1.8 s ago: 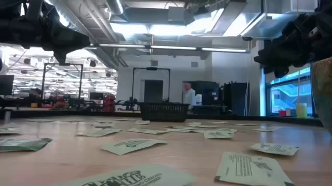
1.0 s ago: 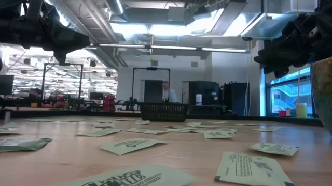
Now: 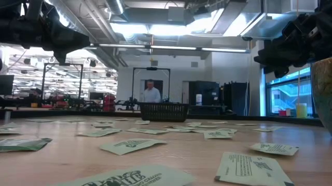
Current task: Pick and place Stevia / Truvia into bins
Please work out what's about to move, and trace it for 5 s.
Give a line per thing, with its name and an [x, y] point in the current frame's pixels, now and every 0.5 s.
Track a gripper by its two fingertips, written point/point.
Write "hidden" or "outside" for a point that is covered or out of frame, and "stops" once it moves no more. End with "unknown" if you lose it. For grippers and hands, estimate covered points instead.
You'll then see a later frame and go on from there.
light green sweetener packet: [218, 122] [218, 122] [218, 122] [218, 122] [218, 122] [218, 122] [218, 122] [214, 111] [193, 87] [168, 81] [169, 98]
robot's left gripper: [91, 44]/[90, 40] [91, 44]/[90, 40] [91, 44]/[90, 40] [91, 46]/[91, 42] [91, 47]/[91, 43] [91, 47]/[91, 44] [91, 47]/[91, 44] [91, 47]/[91, 44] [91, 47]/[91, 44] [91, 48]/[91, 45] [91, 50]/[92, 47]
robot's right gripper: [258, 54]/[254, 60] [258, 55]/[254, 60] [249, 54]/[250, 59] [234, 45]/[237, 48] [212, 93]/[216, 94] [215, 119]/[219, 119] [218, 126]/[221, 126] [219, 121]/[219, 121] [185, 79]/[185, 79] [169, 81]/[169, 81] [169, 100]/[169, 100]

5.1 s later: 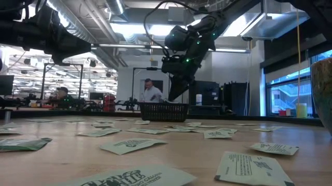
light green sweetener packet: [123, 120] [123, 120] [123, 120] [123, 120] [123, 120] [123, 120] [123, 119] [125, 115] [136, 107] [147, 99] [153, 95]
robot's left gripper: [91, 50]/[91, 47] [91, 50]/[92, 47] [104, 52]/[104, 49] [127, 70]/[128, 70] [124, 92]/[126, 91] [120, 110]/[122, 110] [116, 121]/[119, 121] [114, 119]/[114, 119] [136, 81]/[136, 81] [148, 85]/[148, 85] [148, 102]/[149, 101]
robot's right gripper: [169, 100]/[170, 100] [168, 99]/[170, 100] [172, 85]/[176, 86] [186, 63]/[189, 64] [197, 48]/[201, 50] [198, 52]/[201, 55] [200, 55]/[203, 57] stops

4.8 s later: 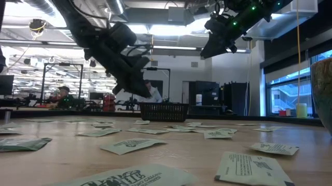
light green sweetener packet: [245, 125] [245, 125] [245, 125] [245, 125] [245, 125] [245, 124] [245, 124] [241, 119] [211, 86] [186, 71] [176, 86]
robot's left gripper: [149, 98]/[150, 98] [149, 97]/[150, 95] [159, 77]/[160, 75] [166, 58]/[166, 57] [167, 57]/[167, 55] [167, 56]/[167, 54] [167, 56]/[167, 54] [166, 52]/[165, 51] [163, 49]/[162, 47] [156, 49]/[156, 47] [161, 56]/[161, 54]
robot's right gripper: [201, 56]/[204, 58] [202, 58]/[205, 60] [223, 74]/[226, 76] [238, 94]/[243, 95] [246, 117]/[252, 116] [250, 128]/[252, 127] [251, 128]/[251, 128] [246, 123]/[246, 123] [222, 96]/[222, 96] [184, 66]/[184, 66] [176, 89]/[176, 89]

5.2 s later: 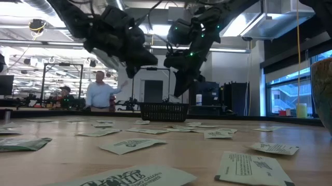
light green sweetener packet: [40, 120] [40, 120] [40, 120] [40, 120] [40, 120] [40, 120] [40, 120] [40, 120] [42, 117] [45, 111] [96, 87]
robot's left gripper: [156, 63]/[156, 61] [122, 72]/[122, 72] [99, 84]/[99, 84] [87, 92]/[87, 92] [87, 92]/[87, 92] [65, 96]/[65, 96] [59, 99]/[61, 99] [51, 113]/[51, 114] [48, 123]/[48, 124] [42, 119]/[42, 119] [108, 82]/[108, 82]
robot's right gripper: [175, 97]/[175, 97] [168, 95]/[169, 95] [170, 91]/[171, 91] [177, 76]/[179, 77] [177, 76]/[179, 77] [178, 77]/[179, 78] [178, 77]/[179, 78] [178, 77]/[179, 78] [178, 77]/[180, 78] [178, 77]/[180, 78] [198, 79]/[199, 80]

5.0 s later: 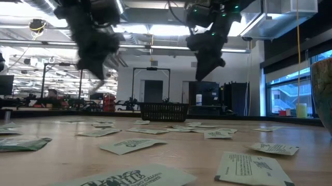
light green sweetener packet: [96, 87] [151, 76] [158, 100] hidden hidden hidden hidden hidden hidden hidden hidden
robot's left gripper: [108, 82]/[108, 82] [155, 69]/[155, 69] [161, 96]/[162, 96] [161, 86]/[162, 85] [158, 52]/[159, 51] [157, 52]/[157, 51] [157, 52]/[157, 51] [156, 53]/[156, 52] [156, 53]/[157, 52] stops
robot's right gripper: [198, 79]/[199, 80] [204, 71]/[206, 72] [204, 70]/[206, 72] [202, 67]/[203, 69] [198, 92]/[200, 93] [195, 114]/[197, 114] [199, 129]/[200, 129] [200, 130]/[201, 130] [199, 130]/[201, 130] [204, 131]/[205, 131] [212, 133]/[214, 132]

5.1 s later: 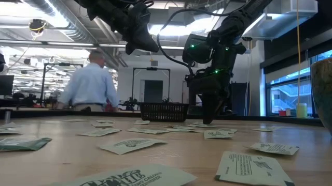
light green sweetener packet: [201, 123] [201, 123] [219, 125] [229, 126] [229, 126] [229, 125] [229, 125] [211, 118] [194, 111] [176, 104] hidden
robot's left gripper: [157, 51]/[158, 50] [157, 51]/[158, 50] [157, 51]/[158, 50] [158, 51]/[158, 50] [158, 51]/[158, 50] [157, 51]/[158, 50] [157, 51]/[158, 50] [149, 60]/[149, 59] [131, 71]/[132, 70] stops
robot's right gripper: [213, 133]/[214, 133] [214, 133]/[214, 133] [230, 129]/[230, 129] [237, 128]/[237, 128] [235, 128]/[236, 128] [234, 133]/[236, 132] [235, 131]/[236, 131] [213, 93]/[213, 93] [176, 87]/[176, 87] [177, 104]/[177, 104] [176, 104]/[178, 104]

